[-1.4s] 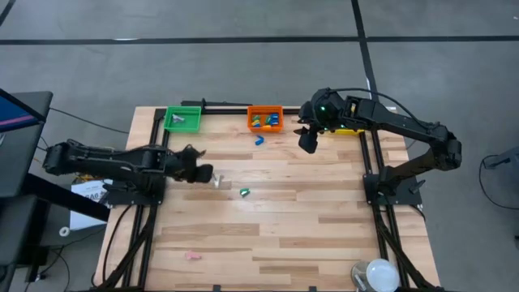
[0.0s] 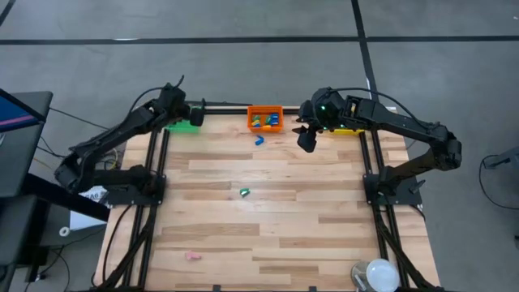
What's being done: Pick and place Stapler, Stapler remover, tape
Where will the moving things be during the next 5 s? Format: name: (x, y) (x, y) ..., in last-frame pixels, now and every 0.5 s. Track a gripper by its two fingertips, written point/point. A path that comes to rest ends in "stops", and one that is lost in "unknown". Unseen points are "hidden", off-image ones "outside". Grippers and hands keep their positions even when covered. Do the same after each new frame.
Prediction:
robot's left gripper: (190, 108)/(190, 108) (186, 111)/(186, 111) (185, 111)/(187, 111) (186, 108)/(192, 110) (210, 120)/(215, 125) (228, 140)/(232, 152) (237, 167)/(238, 181) (244, 170)/(247, 184) (246, 181)/(249, 194) (244, 185)/(247, 198) (242, 185)/(246, 198)

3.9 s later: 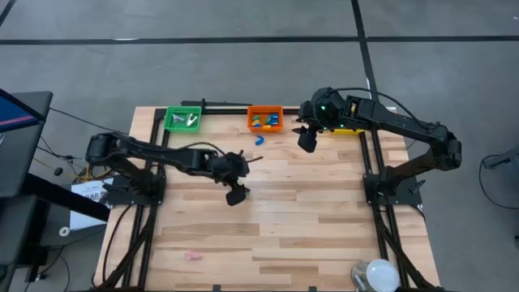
green mini stapler: (244, 192) (244, 192) (244, 192) (244, 192) (244, 192) (245, 187) (246, 181) (246, 153) (247, 139) (252, 124) (257, 107)
robot's left gripper: (246, 178)/(249, 191) (245, 184)/(248, 198) (243, 186)/(246, 199) (244, 186)/(246, 196) (243, 187)/(246, 195) (244, 189)/(245, 193) (246, 184)/(247, 187) (247, 151)/(248, 154) (247, 138)/(248, 141) (249, 125)/(251, 129) (252, 101)/(255, 105)
robot's right gripper: (293, 130)/(296, 122) (293, 130)/(296, 122) (293, 130)/(296, 122) (293, 130)/(296, 122) (293, 130)/(296, 122) (293, 130)/(296, 122) (293, 130)/(296, 122) (293, 130)/(297, 122) (296, 128)/(297, 126) (310, 121)/(310, 121) (316, 120)/(316, 120)

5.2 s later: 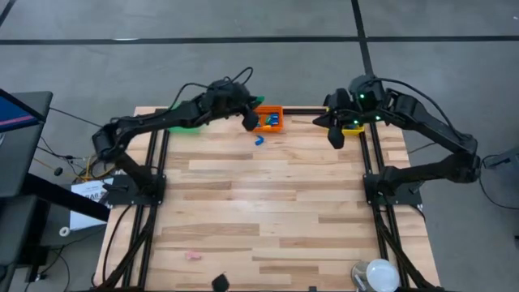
green mini stapler: (259, 100) hidden hidden hidden hidden hidden hidden (255, 118) stops
robot's left gripper: (258, 99)/(260, 102) (264, 102)/(266, 105) (264, 105)/(266, 108) (262, 102)/(267, 109) (267, 101)/(272, 110) (270, 119)/(272, 129) (258, 135)/(260, 145) (257, 142)/(259, 151) (255, 138)/(258, 147) stops

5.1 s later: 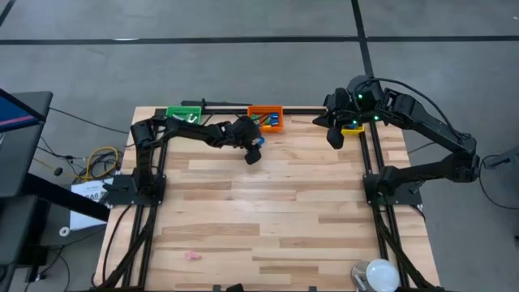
robot's left gripper: (258, 139)/(261, 147) (259, 141)/(261, 146) (259, 142)/(261, 146) (257, 153)/(258, 156) (257, 142)/(258, 146) (254, 134)/(258, 143) (256, 134)/(258, 142) (254, 137)/(256, 146) (249, 153)/(249, 163) (251, 148)/(252, 157) (256, 126)/(257, 136)

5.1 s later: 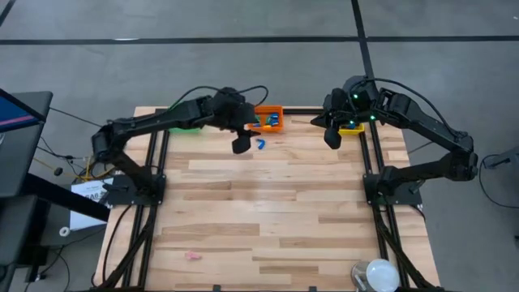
robot's left gripper: (259, 124)/(260, 134) (258, 125)/(260, 135) (246, 110)/(248, 120) (242, 107)/(244, 117) (242, 107)/(244, 117) (242, 107)/(244, 117) (242, 106)/(245, 117) (242, 106)/(245, 116) (242, 106)/(245, 116) (243, 112)/(246, 122) (251, 106)/(257, 122)
robot's right gripper: (311, 123)/(311, 123) (307, 121)/(307, 121) (283, 127)/(283, 127) (269, 133)/(269, 133) (266, 137)/(266, 137) (265, 137)/(265, 137) (265, 136)/(265, 136) (265, 138)/(265, 138) (265, 138)/(265, 138) (276, 118)/(276, 118) (301, 99)/(301, 99)

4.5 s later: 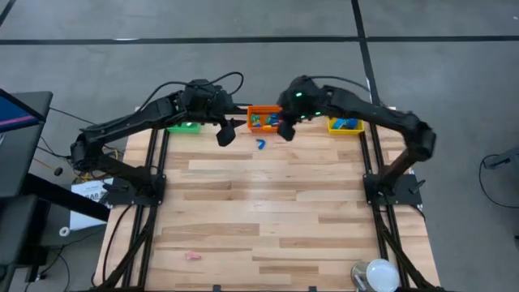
blue mini stapler: (261, 144) (261, 144) (261, 144) (261, 144) (261, 144) (261, 143) (262, 143) (262, 143) (264, 138) (266, 129) (267, 111)
robot's left gripper: (243, 112)/(246, 122) (251, 106)/(257, 122) (262, 129)/(265, 145) (262, 142)/(264, 155) (261, 133)/(263, 146) (262, 138)/(264, 151) (259, 137)/(262, 150) (260, 139)/(262, 147) (262, 138)/(263, 142) (264, 129)/(265, 132) (265, 109)/(266, 112)
robot's right gripper: (276, 118)/(276, 118) (301, 99)/(301, 99) (313, 100)/(313, 100) stops

